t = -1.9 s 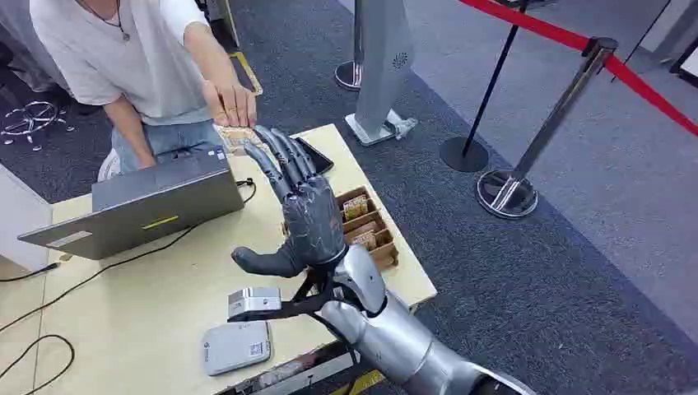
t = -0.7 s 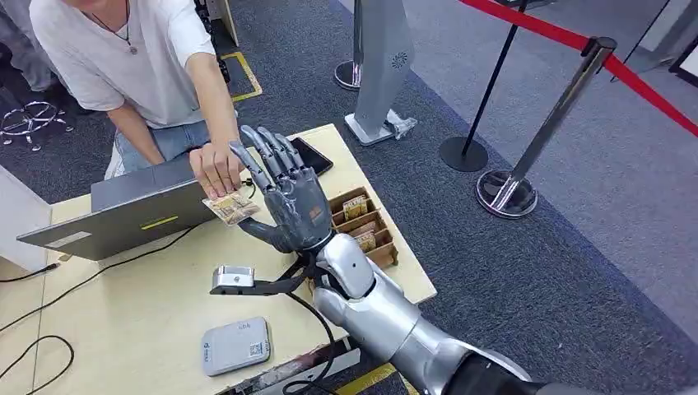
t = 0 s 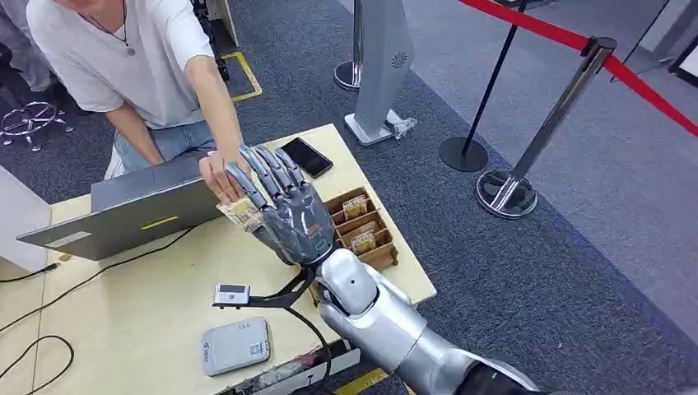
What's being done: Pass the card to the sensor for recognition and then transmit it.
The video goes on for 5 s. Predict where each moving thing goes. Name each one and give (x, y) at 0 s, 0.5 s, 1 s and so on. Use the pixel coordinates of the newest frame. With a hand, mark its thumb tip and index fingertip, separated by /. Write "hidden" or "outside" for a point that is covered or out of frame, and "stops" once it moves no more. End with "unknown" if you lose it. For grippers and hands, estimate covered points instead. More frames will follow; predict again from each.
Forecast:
yellow printed card: (242, 213) (253, 219) hidden hidden (212, 249) (202, 282) (183, 321) (213, 330) (240, 342) (236, 335) (232, 328)
robot hand: (251, 227)/(227, 165) (260, 232)/(232, 176) (257, 225)/(242, 193) (251, 223)/(245, 210) (227, 244)/(220, 232) (205, 281)/(195, 270) (181, 318)/(170, 306) (211, 325)/(199, 315) (234, 327)/(220, 313) (232, 324)/(219, 310) (230, 321)/(218, 306)
human hand on the left: (166, 169)/(165, 179) (166, 169)/(165, 179) (166, 169)/(165, 179) (170, 168)/(169, 178) (184, 161)/(185, 171) (220, 150)/(224, 158) (253, 139)/(260, 144) (260, 134)/(266, 142) (244, 142)/(252, 147) (234, 141)/(239, 148) (223, 139)/(226, 148)
human hand on the right: (215, 192)/(227, 204) (228, 199)/(240, 211) (236, 185)/(249, 201) (237, 170)/(251, 188) (213, 147)/(222, 156) (211, 131)/(221, 135) (221, 123)/(234, 127) (222, 127)/(237, 130) (221, 135)/(237, 141) (214, 137)/(228, 143) (206, 138)/(220, 146)

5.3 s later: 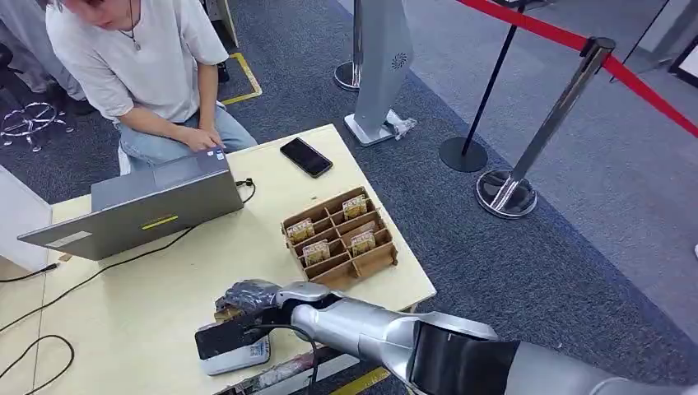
yellow printed card: (229, 324) (212, 317) (197, 265) (196, 205) hidden hidden hidden hidden (262, 163) stops
robot hand: (229, 319)/(217, 304) (211, 311)/(198, 297) (198, 263)/(188, 248) (201, 197)/(190, 181) (196, 176)/(176, 158) (192, 181)/(169, 132) (196, 186)/(185, 113) (209, 192)/(212, 118) (275, 226)/(277, 159) (327, 261)/(325, 193) (347, 272)/(333, 207)
human hand on the left: (217, 139)/(218, 148) (202, 143)/(199, 152) (200, 143)/(197, 153) (199, 145)/(196, 154) (189, 151)/(186, 161) (183, 156)/(180, 164) (185, 149)/(181, 159) (189, 137)/(187, 151) (183, 144)/(173, 158) (181, 146)/(177, 164) (182, 148)/(178, 166)
human hand on the right: (202, 139)/(215, 147) (194, 137)/(204, 147) (195, 114)/(196, 137) (208, 112)/(198, 143) (208, 130)/(202, 155) (206, 117)/(201, 142) (224, 127)/(228, 146) (249, 148)/(263, 159) (251, 160)/(272, 164) stops

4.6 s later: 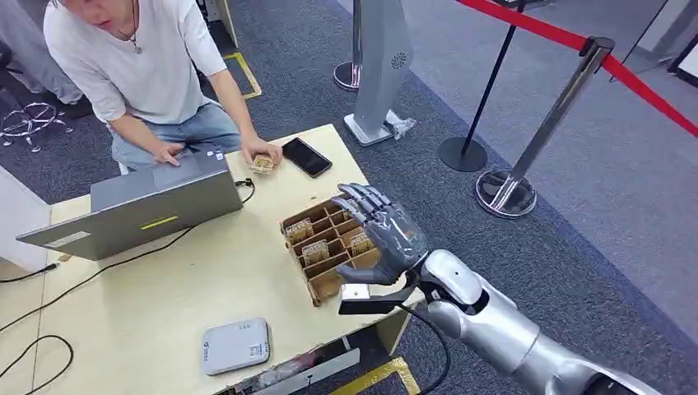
robot hand: (337, 268)/(333, 200) (349, 273)/(333, 209) (360, 275)/(336, 217) (371, 256)/(344, 200) (376, 244)/(349, 192) (370, 240)/(344, 193) (364, 240)/(352, 206) (364, 243)/(353, 212) (369, 252)/(358, 219) (369, 252)/(359, 220) (364, 247)/(354, 217)

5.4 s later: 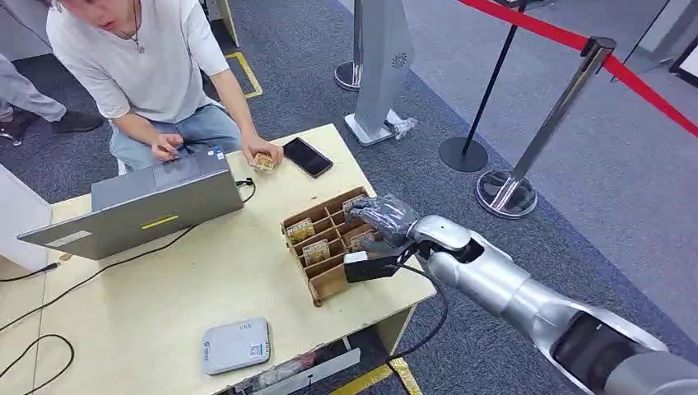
robot hand: (360, 242)/(349, 213) (355, 241)/(343, 211) (355, 242)/(343, 212) (360, 245)/(350, 215) (366, 250)/(356, 219) (369, 252)/(358, 221) (368, 249)/(356, 218) (366, 246)/(357, 219) (366, 245)/(359, 228) stops
human hand on the left: (181, 141)/(177, 155) (183, 144)/(176, 157) (175, 151)/(171, 169) (174, 150)/(168, 167) (184, 143)/(181, 156) (192, 140)/(192, 151) stops

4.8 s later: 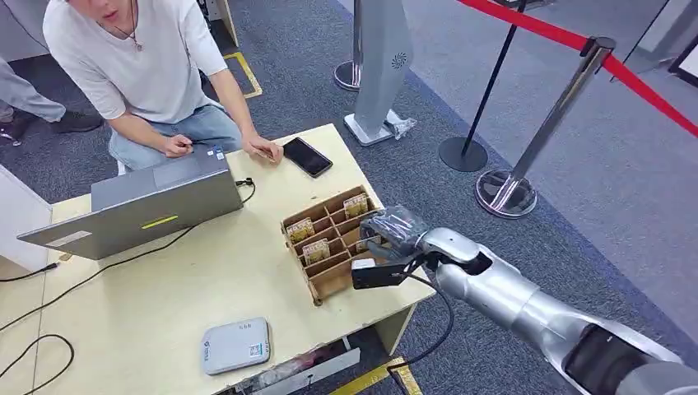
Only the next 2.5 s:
yellow printed card: (263, 155) (263, 155) (273, 142) (279, 142) (224, 147) (215, 150)
yellow printed card: (368, 242) (364, 234) (359, 195) (322, 158) hidden hidden
robot hand: (368, 244)/(362, 237) (363, 237)/(358, 227) (361, 199)/(359, 188) (327, 167)/(324, 155) (233, 164)/(221, 147) (229, 168)/(212, 151)
human hand on the left: (191, 142)/(190, 151) (191, 142)/(190, 152) (192, 144)/(191, 153) (206, 147)/(195, 154) (204, 150)/(194, 157) (191, 156)/(185, 164)
human hand on the right: (256, 157)/(274, 161) (256, 157)/(274, 160) (280, 128)/(256, 155) (296, 115)/(252, 137) (264, 122)/(218, 153) (240, 134)/(191, 140)

